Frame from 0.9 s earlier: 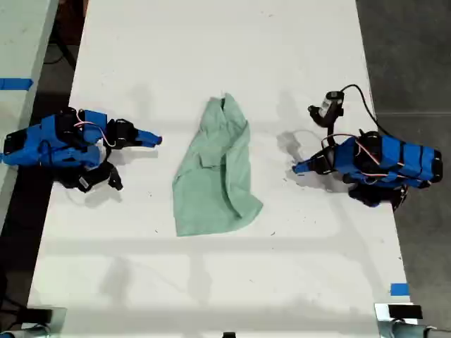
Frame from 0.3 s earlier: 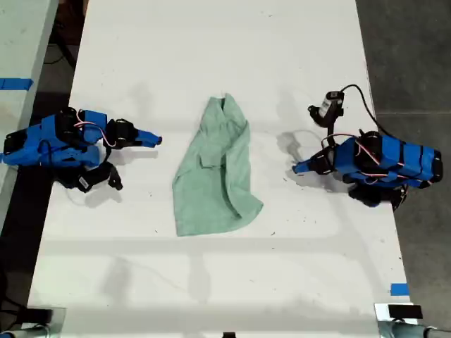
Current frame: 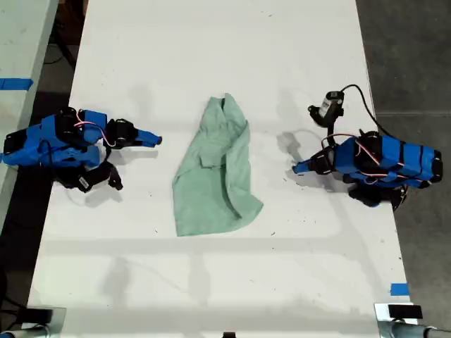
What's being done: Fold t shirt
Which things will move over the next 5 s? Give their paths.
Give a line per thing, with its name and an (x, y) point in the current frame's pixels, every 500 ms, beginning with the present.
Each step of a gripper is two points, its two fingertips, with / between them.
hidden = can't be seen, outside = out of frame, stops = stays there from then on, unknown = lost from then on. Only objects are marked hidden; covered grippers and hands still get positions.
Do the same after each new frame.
green t-shirt: (216, 176) (216, 176) (216, 176) (216, 176) (214, 176) (205, 177) (206, 172) (212, 167) stops
robot's left gripper: (158, 145)/(160, 143) (154, 124)/(156, 123) (152, 162)/(170, 133) (155, 159)/(156, 159) (180, 199)/(197, 198) (174, 200)/(175, 200) (195, 184)/(196, 184) (231, 184)/(242, 185) (214, 149)/(214, 149) (154, 133)/(154, 133) (158, 139)/(160, 137)

